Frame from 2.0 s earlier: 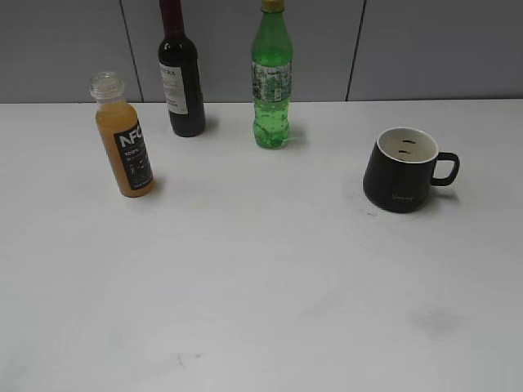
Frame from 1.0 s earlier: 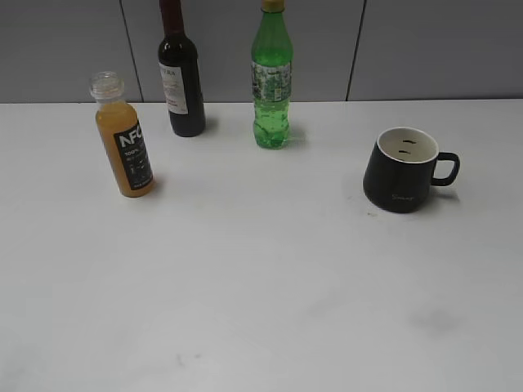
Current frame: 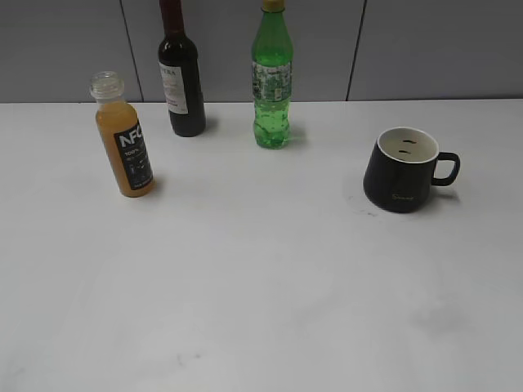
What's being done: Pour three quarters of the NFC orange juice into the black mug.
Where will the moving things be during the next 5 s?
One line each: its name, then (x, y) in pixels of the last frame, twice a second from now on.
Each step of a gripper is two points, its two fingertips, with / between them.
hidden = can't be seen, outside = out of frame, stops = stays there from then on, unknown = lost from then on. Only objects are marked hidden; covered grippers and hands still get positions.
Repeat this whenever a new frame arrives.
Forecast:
black mug: (404, 170) (404, 170) (404, 170) (404, 170) (404, 170) (404, 170) (403, 170) (390, 163) (360, 143) (291, 191) (242, 222)
robot's right gripper: outside outside (490, 187)/outside (474, 176)/(521, 180) (462, 173)/(506, 176) (455, 168)/(498, 171) (446, 163)/(486, 163) (456, 161)/(460, 161) (410, 116)/(413, 115) (288, 154)/(291, 153) (290, 181)/(293, 180)

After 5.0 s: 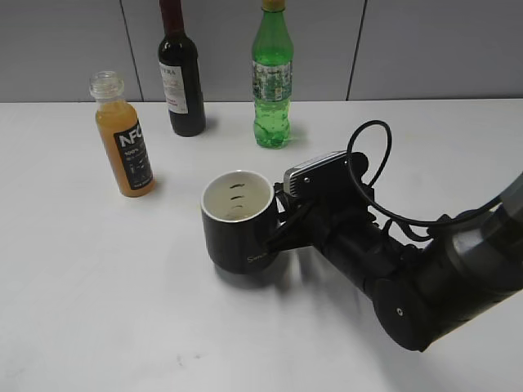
black mug: (241, 221) (247, 232) (248, 231) (242, 228) (237, 227) stops
robot's right gripper: (291, 180)/(294, 179) (294, 193)/(297, 192) (290, 189)/(301, 186) (289, 196)/(311, 190) (280, 204)/(326, 193) (310, 218)/(359, 204) (353, 185)/(412, 171) (366, 188)/(426, 169) (341, 216)/(390, 181) (329, 240)/(371, 198) (376, 300)/(414, 255)

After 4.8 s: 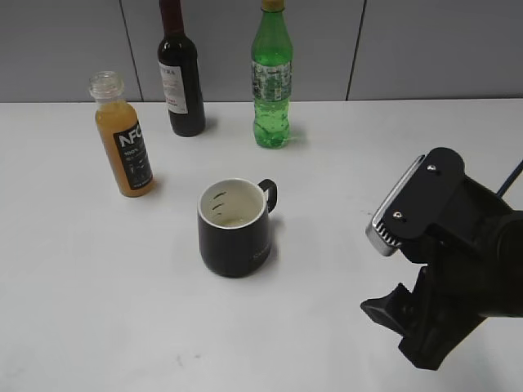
robot's right gripper: (362, 297)/(400, 252) (421, 267)/(464, 217) outside outside stops

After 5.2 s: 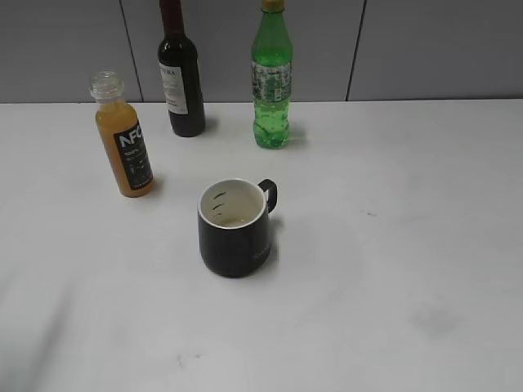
NFC orange juice bottle: (123, 137) (123, 137) (123, 137) (123, 137) (123, 137) (123, 137) (123, 136) (126, 126) (153, 126) (169, 130) (173, 133)
robot's left gripper: outside outside/(29, 132) (25, 173)/(72, 186) (49, 148)/(95, 163) (93, 133)/(134, 150) (119, 128)/(155, 146) (137, 135)/(161, 149) (142, 133)/(164, 149) (171, 122)/(192, 142) (181, 130)/(201, 152) (189, 126)/(205, 156)

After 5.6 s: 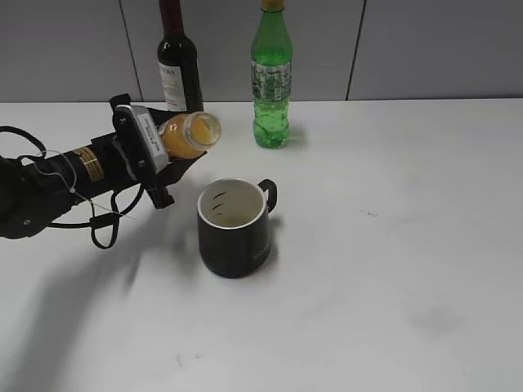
robot's left gripper: (190, 114)/(202, 147) (185, 109)/(195, 142) (195, 106)/(203, 139) (191, 101)/(197, 133) (190, 100)/(194, 131) (190, 95)/(192, 124) (189, 94)/(191, 123) (188, 92)/(188, 120) (188, 88)/(187, 116) stops

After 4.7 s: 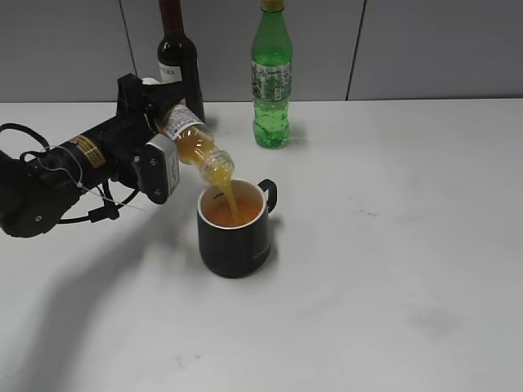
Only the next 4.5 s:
NFC orange juice bottle: (185, 128) (185, 128) (185, 127) (181, 123) (163, 103) (145, 91) (105, 95) (72, 99) (90, 122) (88, 122)
robot's left gripper: (188, 88)/(187, 115) (189, 88)/(187, 115) (189, 87)/(187, 114) (189, 87)/(187, 113) (179, 83)/(195, 116) (154, 92)/(182, 107) (94, 97)/(125, 107) (79, 104)/(110, 111) (98, 125)/(126, 132) (95, 123)/(133, 134)

